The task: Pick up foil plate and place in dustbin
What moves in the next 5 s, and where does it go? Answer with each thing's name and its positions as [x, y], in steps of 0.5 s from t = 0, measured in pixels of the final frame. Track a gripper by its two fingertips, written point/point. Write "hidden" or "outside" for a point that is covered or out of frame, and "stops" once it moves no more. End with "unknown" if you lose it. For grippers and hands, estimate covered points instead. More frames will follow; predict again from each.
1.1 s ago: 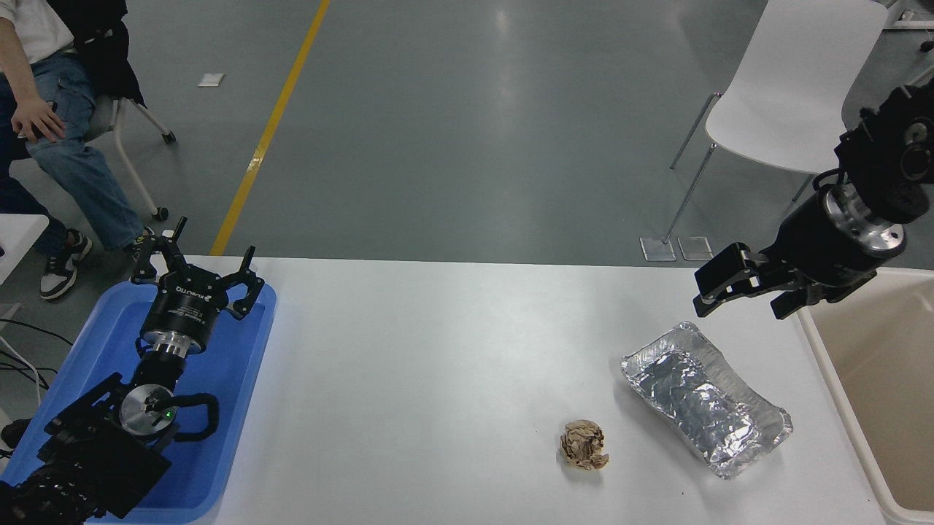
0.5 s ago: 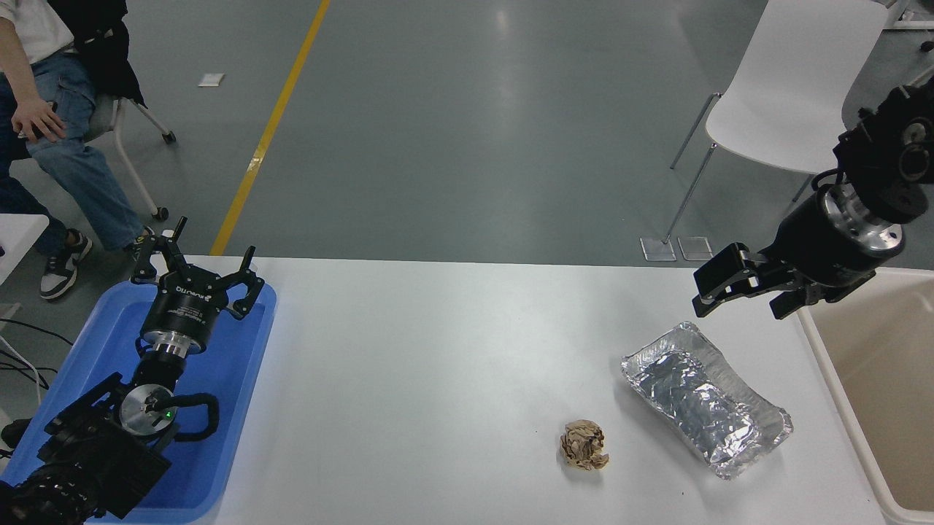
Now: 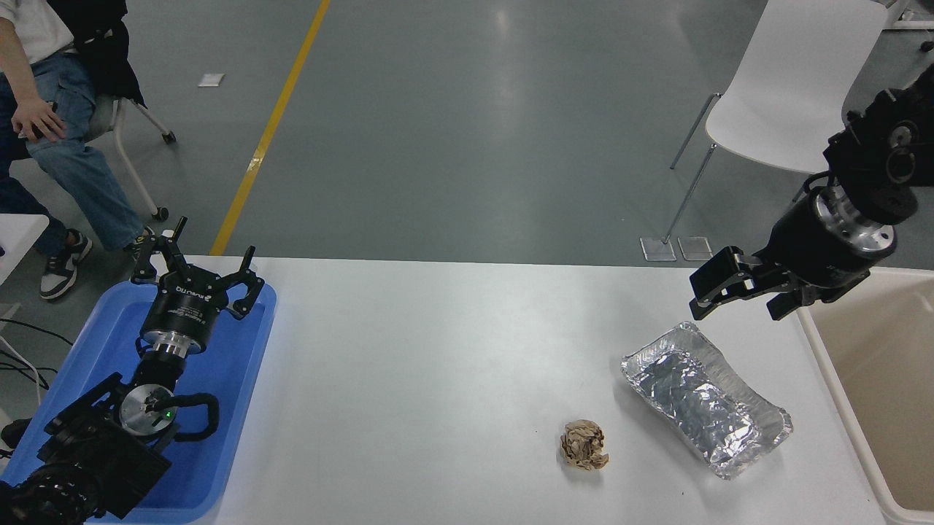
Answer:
crumpled foil plate: [705, 400] [705, 400] [705, 400] [705, 400] [705, 400] [705, 400] [705, 400] [704, 400] [703, 401] [705, 393] [706, 354]
metal rod with yellow ball: hidden hidden hidden hidden hidden [845, 184] [851, 214] [870, 222] [869, 210] [870, 204] [869, 201]
robot's right gripper: [700, 310]/[773, 311] [703, 313]/[775, 314] [708, 310]/[780, 314] [708, 323]/[778, 328] [730, 327]/[793, 319] [736, 353]/[793, 335] [711, 378]/[763, 361] [718, 388]/[747, 378] [728, 390]/[738, 386] [733, 388]/[733, 388] [739, 347]/[739, 347]

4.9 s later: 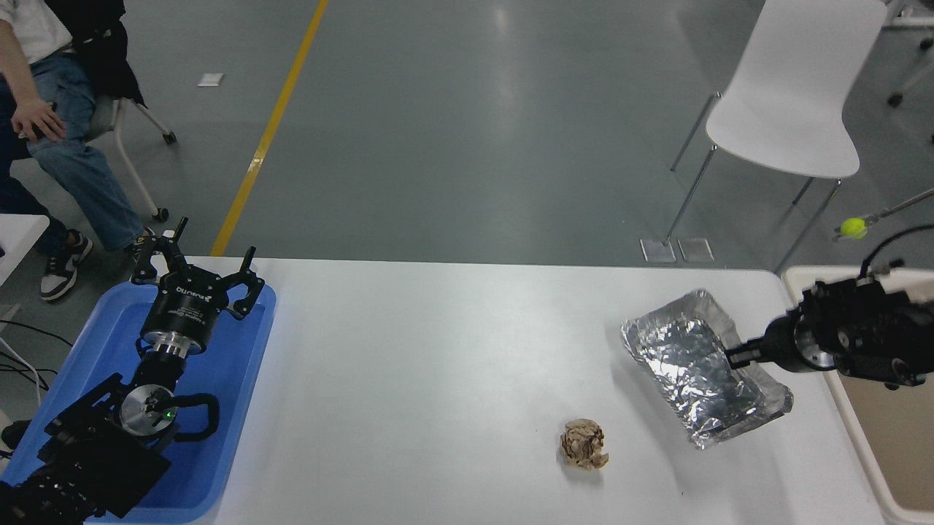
crumpled foil plate: [705, 367] [711, 304] [723, 258] [725, 249] [744, 242] [850, 226] [932, 279] [933, 332] [930, 373] hidden hidden
metal rod with yellow ball: [880, 216] [830, 146] [800, 102] [791, 107] [793, 107] [794, 102] [797, 99] [794, 102] [794, 102] [797, 92] [800, 65]
robot's right gripper: [737, 362]/[737, 362] [749, 286]/[749, 286] [763, 240]/[763, 240] [766, 232]/[766, 232] [772, 227]/[772, 227] [895, 220]/[895, 220] outside outside outside outside [808, 216]/[878, 227]

